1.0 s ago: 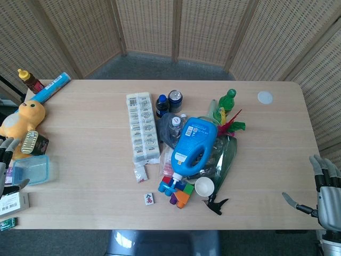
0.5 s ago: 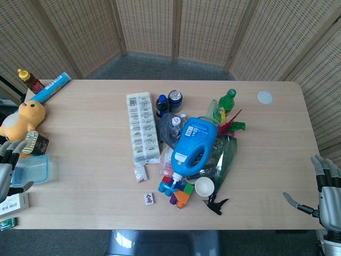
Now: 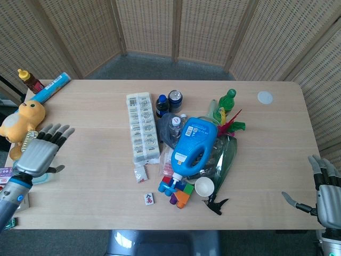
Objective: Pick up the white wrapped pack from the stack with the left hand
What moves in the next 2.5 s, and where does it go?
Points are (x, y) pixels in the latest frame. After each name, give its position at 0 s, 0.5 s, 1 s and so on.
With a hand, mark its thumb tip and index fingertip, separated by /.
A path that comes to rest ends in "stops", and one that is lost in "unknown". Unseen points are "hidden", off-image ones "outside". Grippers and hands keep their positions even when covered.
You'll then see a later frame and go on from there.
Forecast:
white wrapped pack: (143, 129) (143, 129) (144, 128) (140, 130) (136, 120) (130, 84)
left robot hand: (64, 166)/(75, 129) (116, 147)/(140, 122) (131, 148)/(153, 129) (135, 148)/(155, 135) (133, 140)/(151, 128) (128, 113)/(147, 98)

